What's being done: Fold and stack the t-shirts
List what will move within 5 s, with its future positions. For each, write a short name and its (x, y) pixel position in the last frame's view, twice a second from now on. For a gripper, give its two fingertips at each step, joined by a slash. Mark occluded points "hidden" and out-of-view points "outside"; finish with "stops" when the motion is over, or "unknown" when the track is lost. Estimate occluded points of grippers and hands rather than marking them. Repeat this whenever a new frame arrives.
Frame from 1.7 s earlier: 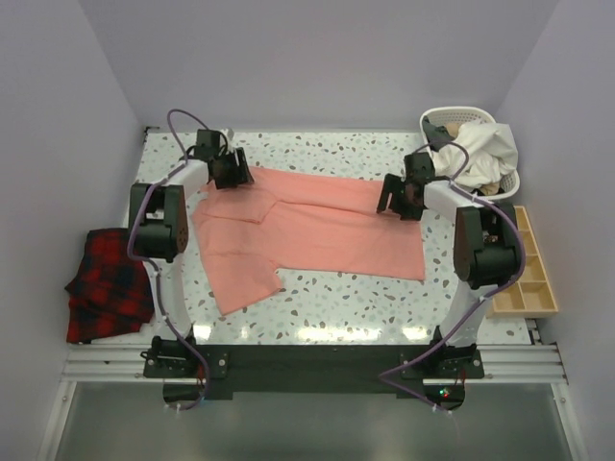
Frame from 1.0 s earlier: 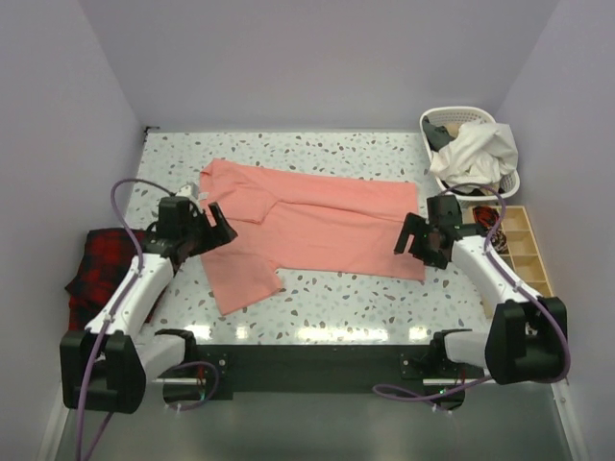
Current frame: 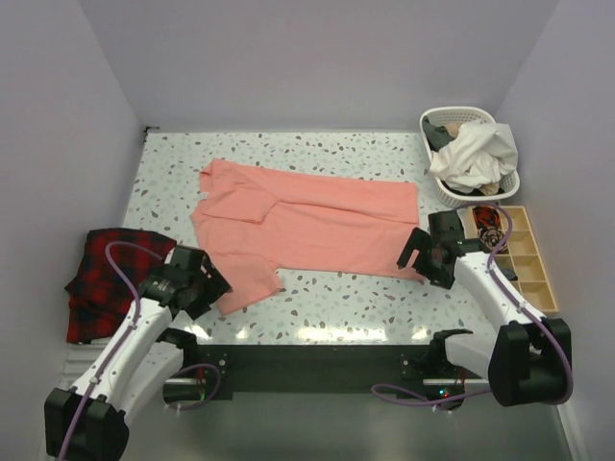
salmon pink t-shirt: (298, 230) (298, 230) (298, 230) (298, 228) (297, 223) (298, 218) (301, 211) (301, 207) (303, 203) stops
robot's left gripper: (210, 307)/(230, 289) (217, 305)/(229, 293) (225, 298)/(225, 298) (223, 289)/(223, 289) (221, 268)/(221, 268) (222, 233)/(222, 233) (222, 211)/(222, 211) (218, 205)/(218, 205) (221, 174)/(221, 174) (219, 176)/(219, 176) (219, 179)/(219, 179)
robot's right gripper: (401, 266)/(430, 281) (405, 261)/(434, 277) (405, 262)/(416, 269) (408, 267)/(408, 267) (413, 252)/(413, 252) (410, 237)/(411, 237) (409, 225)/(409, 225) (409, 226)/(410, 227) (400, 223)/(400, 223) (414, 216)/(414, 217) (414, 218)/(414, 218)

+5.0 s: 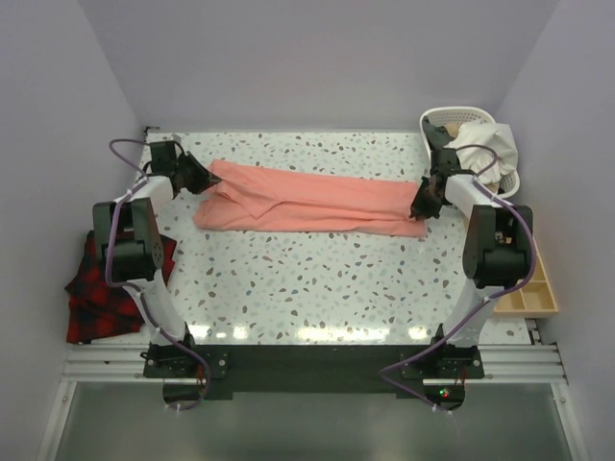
salmon pink t-shirt: (304, 202) (304, 201) (304, 201) (304, 201) (301, 204) (301, 213) (301, 223) (302, 228) (304, 228) (287, 232) (285, 237)
robot's left gripper: (219, 179)/(219, 179) (211, 166)/(220, 156) (241, 177)/(251, 169) (250, 195)/(259, 187) (242, 176)/(251, 167) (248, 160)/(256, 153) (265, 158)/(271, 151) (258, 173)/(267, 166) (262, 183)/(271, 175) (279, 158)/(288, 151) (299, 165)/(308, 159)
robot's right gripper: (414, 216)/(414, 216) (413, 204)/(434, 214) (398, 199)/(419, 208) (388, 204)/(409, 212) (376, 235)/(398, 241) (340, 294)/(362, 294) (317, 304)/(345, 293) (343, 260)/(373, 252) (341, 280)/(368, 272) (294, 313)/(316, 296) (286, 329)/(309, 308)

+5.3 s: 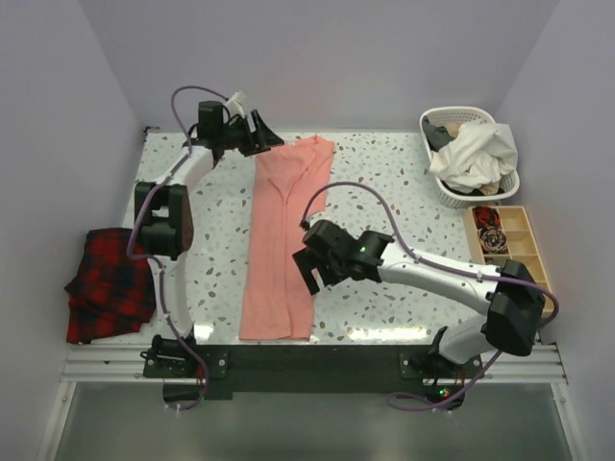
salmon pink t-shirt: (285, 237) (285, 237) (285, 237) (286, 237) (287, 237) (291, 240) (292, 241) (293, 242) (295, 244) stops
robot's left gripper: (272, 149)/(284, 143) (267, 242)/(282, 237) (261, 265)/(277, 260) (260, 279)/(279, 275) (252, 283)/(274, 280) (250, 281)/(272, 279) (272, 295)/(292, 296) (273, 319)/(294, 321) (272, 325)/(294, 329) (260, 333)/(284, 337) (252, 316)/(279, 320)
robot's right gripper: (310, 284)/(340, 268) (310, 275)/(339, 263) (298, 299)/(324, 284) (304, 301)/(331, 285) (309, 303)/(338, 290) (327, 310)/(358, 295) (313, 297)/(342, 281) (320, 297)/(350, 283) (326, 300)/(356, 287) (340, 301)/(372, 289) (345, 296)/(378, 285)

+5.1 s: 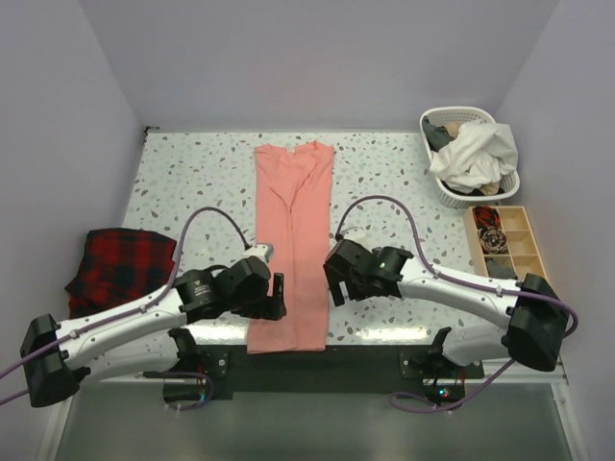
salmon pink t-shirt: (291, 248) (292, 248) (292, 249) (294, 250) (295, 250) (295, 250) (296, 251) (297, 250) (297, 250) (296, 244) (296, 236)
robot's left gripper: (259, 308)/(285, 312) (263, 330)/(287, 332) (261, 332)/(285, 334) (249, 334)/(274, 337) (258, 337)/(280, 339) (264, 340)/(280, 340) (269, 342)/(272, 342) (269, 343)/(269, 343) (270, 343)/(270, 343) (276, 325)/(276, 325) (274, 311)/(274, 311)
robot's right gripper: (340, 297)/(372, 285) (312, 312)/(341, 299) (319, 319)/(350, 307) (338, 319)/(371, 309) (333, 325)/(363, 318) (324, 341)/(347, 336) (330, 344)/(334, 343) (341, 339)/(341, 339) (342, 340)/(342, 340) (332, 318)/(332, 318) (335, 300)/(335, 300)

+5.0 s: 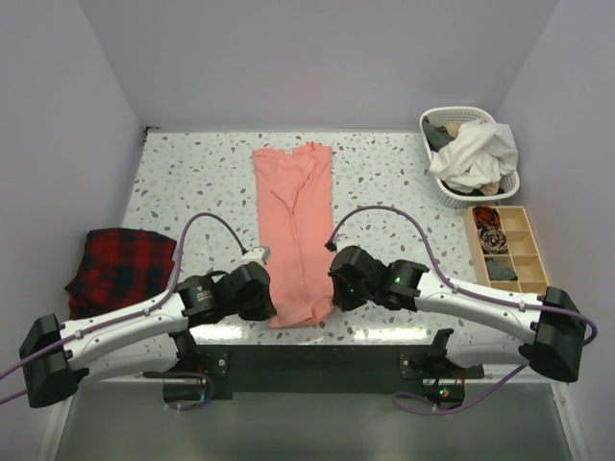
salmon pink t-shirt: (296, 236) (296, 229) (297, 221) (296, 215) stops
robot's left gripper: (274, 311)/(274, 311) (275, 300)/(275, 300) (271, 269)/(271, 269) (271, 245)/(274, 245) (247, 224)/(273, 222) (277, 261)/(294, 263) (284, 265)/(300, 267) (282, 244)/(300, 246) (259, 224)/(279, 226) (236, 241)/(265, 241) (253, 273)/(277, 274)
robot's right gripper: (335, 301)/(335, 301) (341, 287)/(341, 286) (334, 259)/(335, 259) (327, 240)/(333, 238) (330, 230)/(348, 224) (323, 253)/(339, 248) (319, 257)/(336, 253) (311, 240)/(328, 235) (319, 218)/(337, 213) (350, 231)/(373, 230) (335, 263)/(354, 265)

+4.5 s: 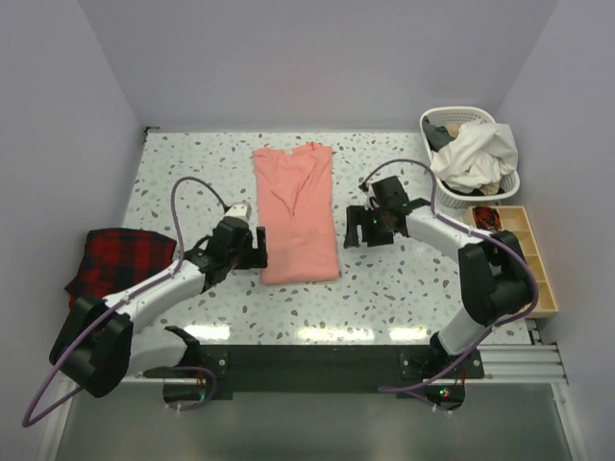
salmon pink t-shirt: (296, 215) (296, 215) (296, 215) (301, 224) (309, 237) (314, 236) (312, 221) (310, 209) (308, 201) stops
robot's left gripper: (238, 255)/(266, 255) (257, 277)/(279, 277) (266, 277)/(285, 276) (275, 276)/(275, 276) (277, 292)/(277, 292) (282, 270)/(282, 270) (284, 220)/(284, 220) (290, 189)/(291, 189) (252, 164)/(270, 159) (299, 177)/(312, 177) (305, 184)/(316, 183)
robot's right gripper: (345, 246)/(367, 244) (333, 263)/(351, 266) (324, 263)/(336, 267) (325, 269)/(326, 270) (332, 295)/(332, 295) (341, 277)/(341, 277) (340, 221)/(341, 221) (336, 196)/(337, 196) (348, 143)/(360, 147) (312, 181)/(323, 182) (311, 178)/(322, 179)

